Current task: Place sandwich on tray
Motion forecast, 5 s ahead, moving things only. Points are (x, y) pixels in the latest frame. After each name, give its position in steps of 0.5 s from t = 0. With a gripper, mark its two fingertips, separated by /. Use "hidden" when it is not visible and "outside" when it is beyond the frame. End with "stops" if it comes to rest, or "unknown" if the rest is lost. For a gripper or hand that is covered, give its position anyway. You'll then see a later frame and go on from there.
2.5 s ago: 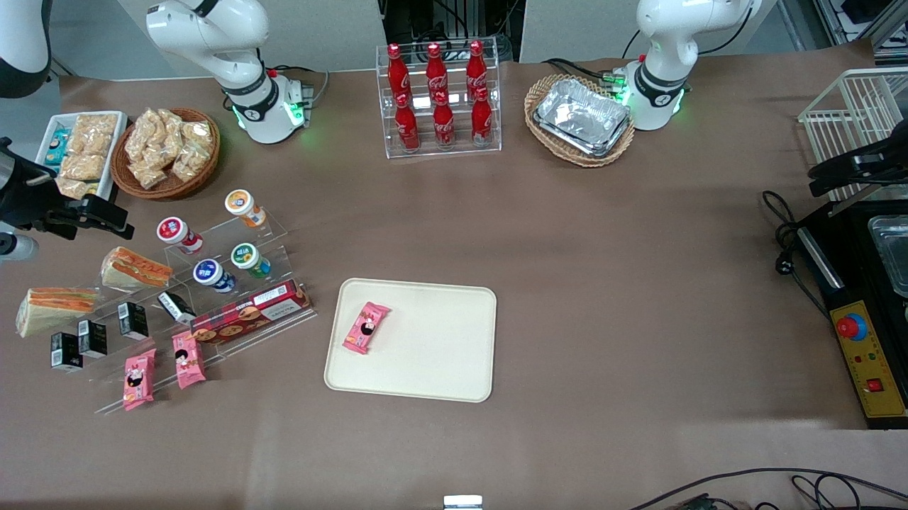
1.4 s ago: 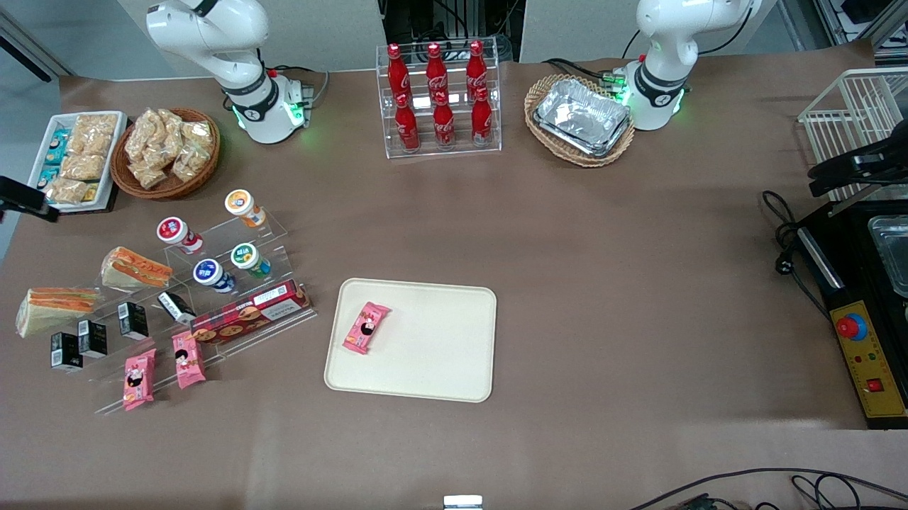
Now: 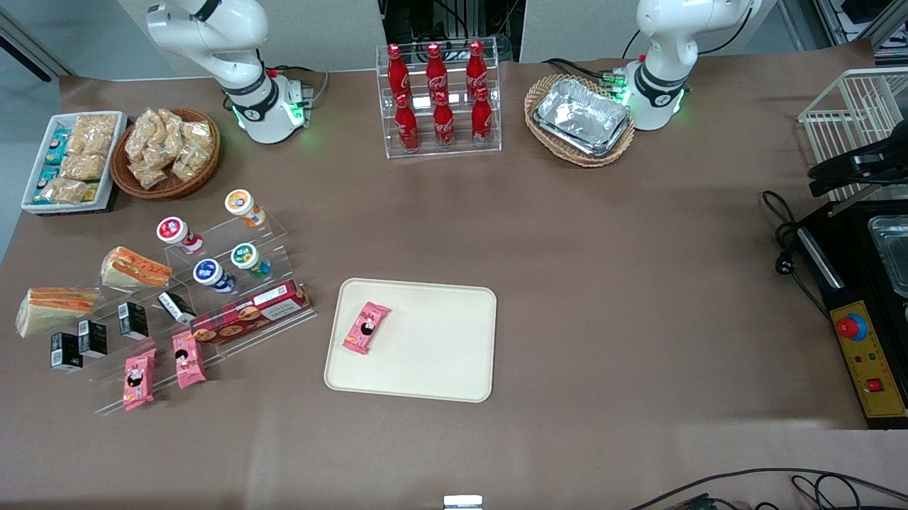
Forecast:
wrapped triangular sandwich: (54, 309) (54, 309) (54, 309) (54, 309) (54, 309) (54, 309) (52, 311) (47, 313) (28, 311) (54, 319) (129, 327)
black two-finger gripper: outside outside outside outside outside (37, 319)/(50, 278) (42, 315)/(50, 288) (42, 311)/(47, 296) (16, 312)/(23, 296) (40, 323)/(48, 305) (109, 339)/(118, 312)

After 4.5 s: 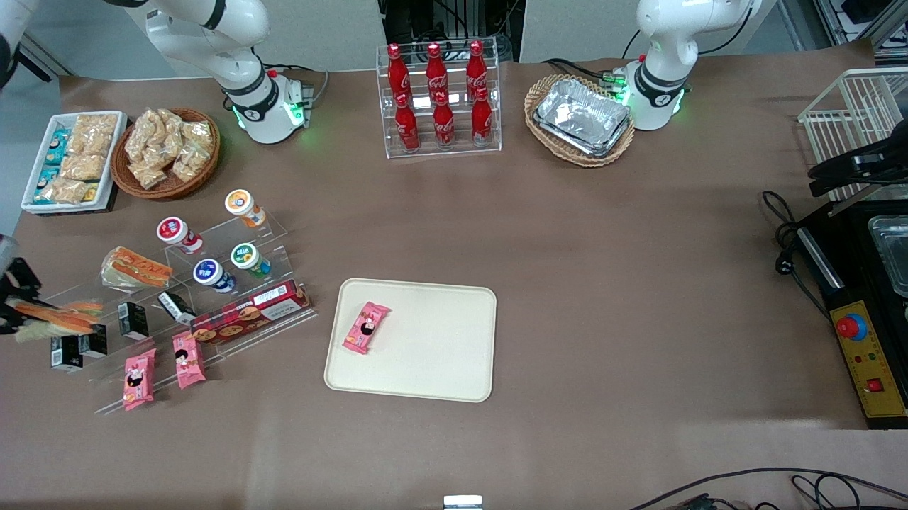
wrapped triangular sandwich: (54, 319) (129, 327) (253, 339) (353, 353) (396, 363) stops
black two-finger gripper: (40, 323)/(48, 305) (109, 339)/(118, 312) (238, 347)/(248, 323) (355, 361)/(365, 339) (403, 370)/(412, 352) (405, 375)/(415, 356) (404, 377)/(417, 357) (377, 361)/(394, 334) (306, 330)/(321, 303) (215, 299)/(223, 278) (125, 267)/(125, 254)

